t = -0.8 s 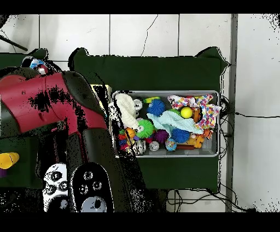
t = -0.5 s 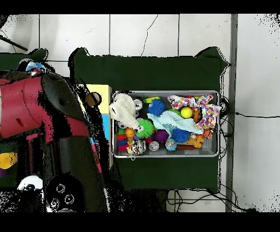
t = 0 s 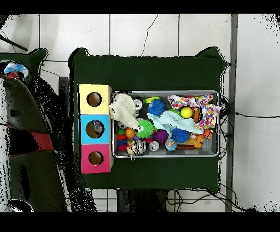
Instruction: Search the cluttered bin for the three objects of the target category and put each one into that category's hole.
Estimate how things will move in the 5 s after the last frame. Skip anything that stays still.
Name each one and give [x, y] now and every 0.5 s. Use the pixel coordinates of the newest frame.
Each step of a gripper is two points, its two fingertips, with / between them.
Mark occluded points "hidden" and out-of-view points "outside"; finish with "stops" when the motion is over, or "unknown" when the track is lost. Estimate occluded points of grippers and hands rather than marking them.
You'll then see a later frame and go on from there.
blue and white patterned item: [16, 70] [25, 60] [53, 51] [74, 53] [89, 56] [96, 56] [95, 55] [112, 57] [122, 58] [94, 61] [60, 66]
gripper: [14, 72]/[17, 71] [20, 64]/[24, 64] [52, 53]/[57, 54] [74, 56]/[78, 56] [87, 60]/[91, 61] [94, 58]/[98, 59] [93, 58]/[97, 58] [119, 60]/[123, 61] [121, 62]/[125, 63] [93, 66]/[97, 66] [60, 67]/[63, 67]

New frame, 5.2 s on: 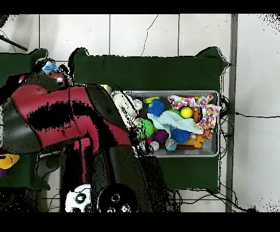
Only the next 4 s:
blue and white patterned item: [50, 67] [14, 74] hidden [8, 66] [29, 56] [64, 48] [72, 48] [64, 49] [61, 51]
yellow plastic cup: [8, 160] hidden [8, 160] hidden hidden [2, 158] [2, 158] hidden hidden
gripper: [49, 70]/[53, 70] [7, 78]/[11, 77] outside outside [30, 57]/[34, 58] [66, 49]/[69, 50] [72, 51]/[75, 52] [62, 52]/[65, 53] [59, 53]/[63, 54]

